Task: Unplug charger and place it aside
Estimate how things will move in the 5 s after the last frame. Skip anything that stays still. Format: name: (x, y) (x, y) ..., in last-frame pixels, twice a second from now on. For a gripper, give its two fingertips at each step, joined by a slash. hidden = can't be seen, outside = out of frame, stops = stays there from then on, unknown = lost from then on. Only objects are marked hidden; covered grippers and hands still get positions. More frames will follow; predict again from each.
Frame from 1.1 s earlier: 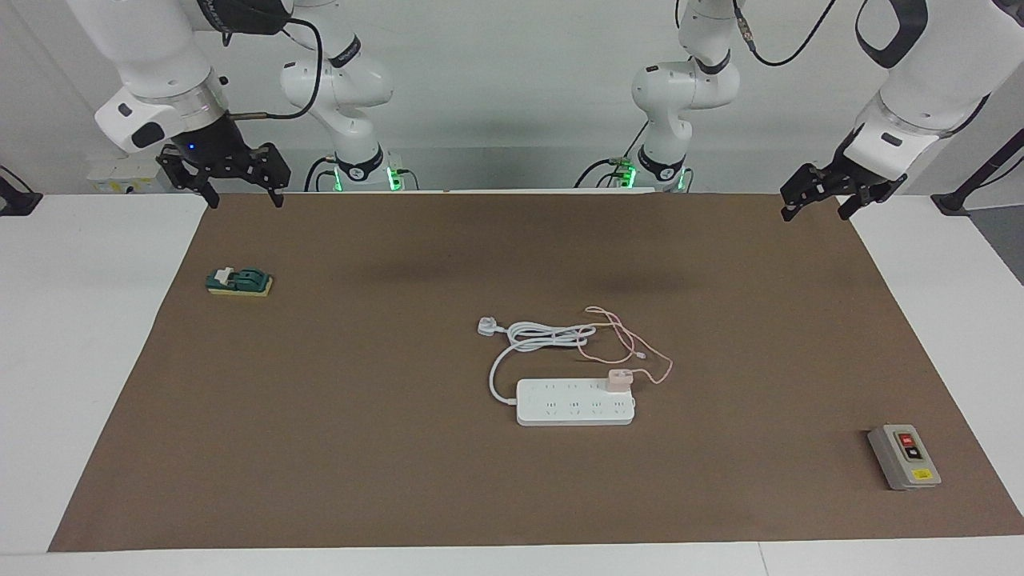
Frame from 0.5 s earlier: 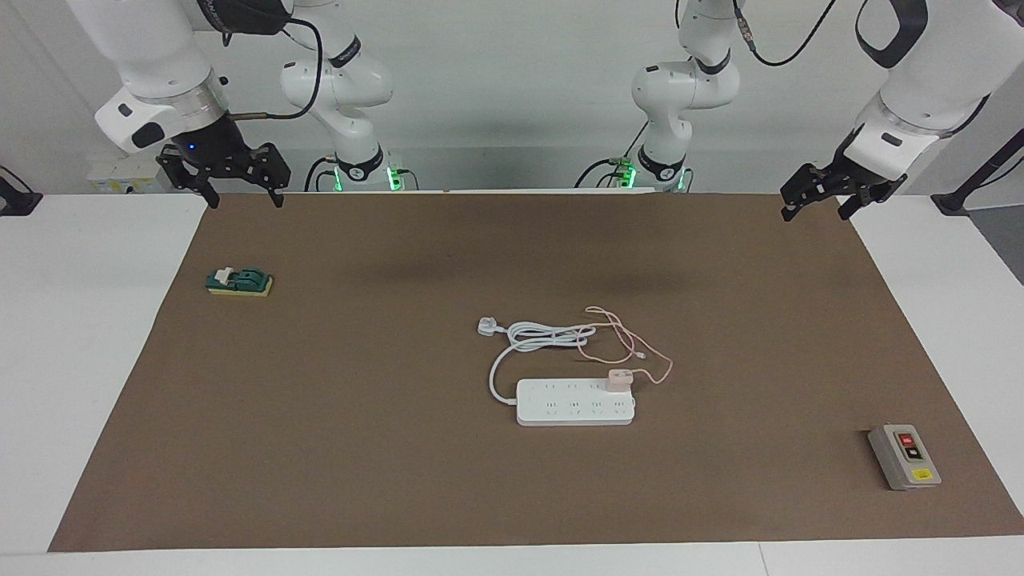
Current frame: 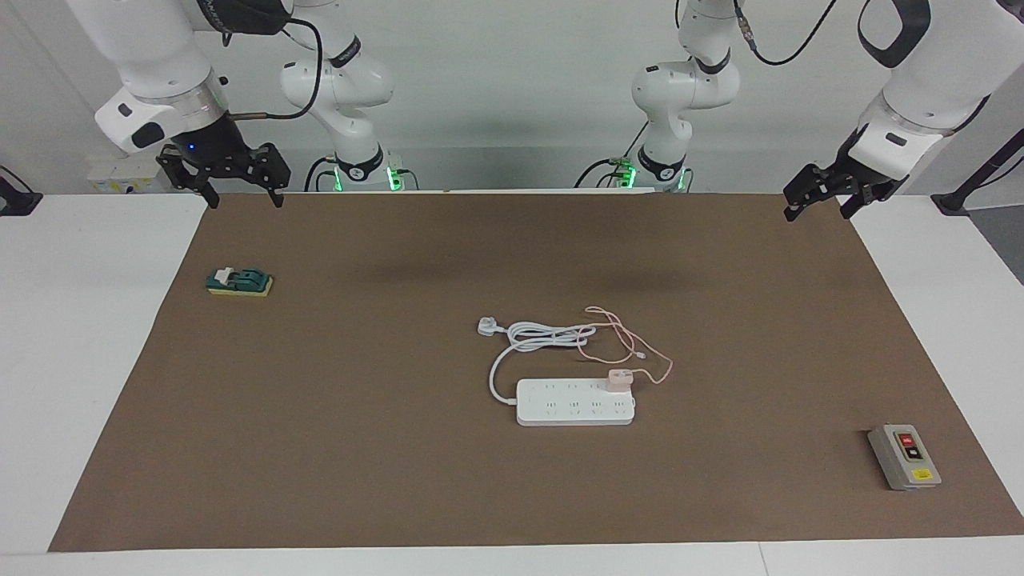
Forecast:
robot's left gripper: (793, 216)/(845, 213) (758, 251)/(798, 232) (710, 344)/(723, 301) (681, 397)/(671, 351) (646, 409)/(638, 365) (635, 405)/(627, 364) (628, 396)/(624, 375) (627, 391)/(624, 377) stops
robot's right gripper: (218, 203)/(278, 202) (229, 206)/(287, 203) (267, 245)/(320, 248) (366, 298)/(406, 313) (467, 321)/(489, 352) (520, 348)/(531, 384) (536, 372)/(545, 412) (537, 379)/(547, 419) stops

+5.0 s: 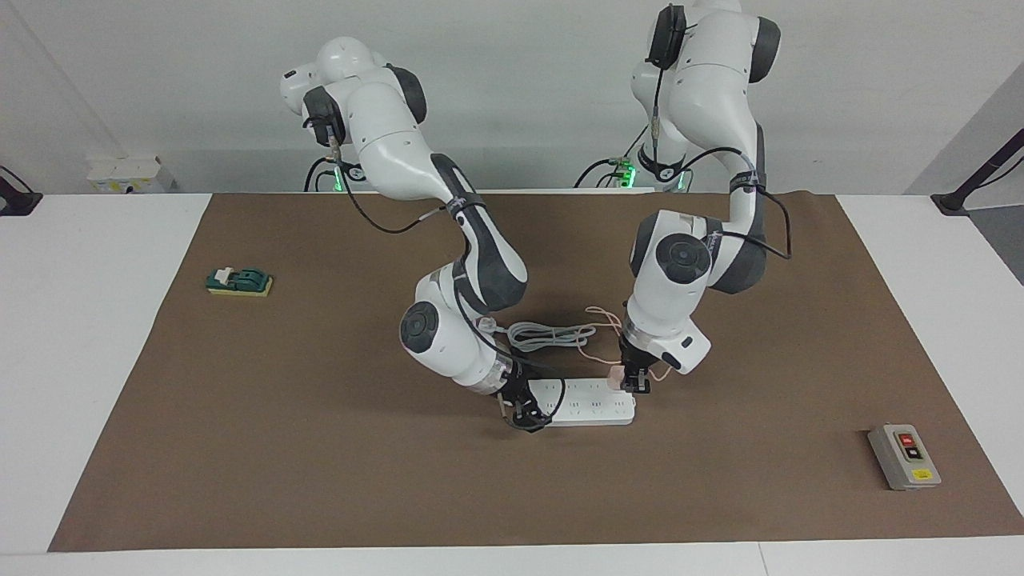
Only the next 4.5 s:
pink charger with cable: (621, 376) (735, 324) (845, 273) (803, 292) (733, 302) stops
robot's left gripper: (629, 388)/(627, 375) (746, 335)/(743, 321) (857, 284)/(857, 270) (818, 298)/(821, 282) (826, 292)/(845, 262) (823, 237)/(863, 222) (785, 221)/(834, 216) (801, 199)/(851, 193) stops
robot's right gripper: (538, 382)/(547, 420) (538, 382)/(547, 420) (537, 380)/(547, 421) (509, 349)/(521, 393) (433, 296)/(455, 336) (357, 265)/(395, 292) (263, 252)/(322, 257) (203, 207)/(263, 207) (208, 201)/(269, 202) (210, 201)/(270, 202)

